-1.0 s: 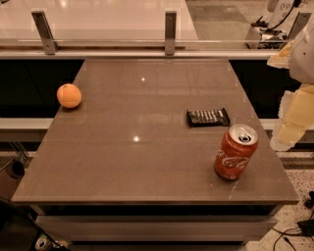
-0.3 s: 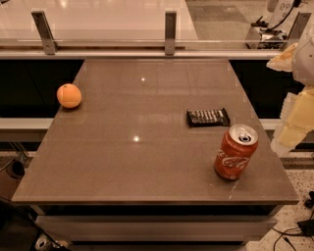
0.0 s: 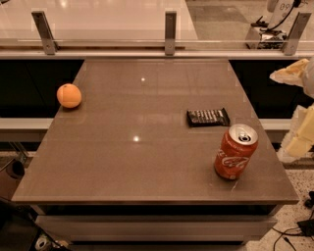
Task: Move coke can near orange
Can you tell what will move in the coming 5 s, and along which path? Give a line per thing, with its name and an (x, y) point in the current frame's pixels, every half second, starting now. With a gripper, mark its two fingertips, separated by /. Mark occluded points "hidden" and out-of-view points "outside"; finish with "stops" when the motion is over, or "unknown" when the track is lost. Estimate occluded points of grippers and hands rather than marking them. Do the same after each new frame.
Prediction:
red coke can: (236, 152) (236, 152) (236, 152) (236, 152) (236, 152) (235, 153) (234, 153) (233, 151) (233, 150) (220, 131) (206, 113)
robot gripper: (271, 76)/(281, 158) (271, 92)/(286, 175) (265, 102)/(282, 183) (253, 103)/(268, 183) (242, 107)/(255, 186) (223, 128)/(228, 174) (216, 136)/(218, 167) (215, 136)/(217, 164) (215, 135)/(216, 162) (205, 118)/(203, 141) (193, 101)/(188, 121)

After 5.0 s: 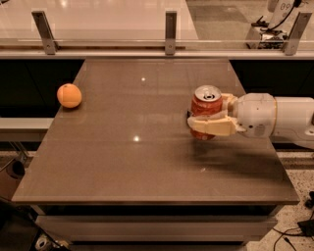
red coke can: (206, 113) (178, 102) (144, 96) (123, 93) (115, 92) (114, 92) (114, 92) (109, 91) (103, 90) (98, 90) (97, 90)
robot gripper: (193, 101)/(188, 121) (168, 90)/(161, 109) (135, 85)/(127, 102) (114, 82)/(106, 98) (106, 81)/(98, 97) (106, 82)/(98, 97) (105, 82)/(98, 98) (101, 81)/(94, 96) (95, 80)/(88, 95) (91, 80)/(83, 94) (90, 81)/(82, 95)

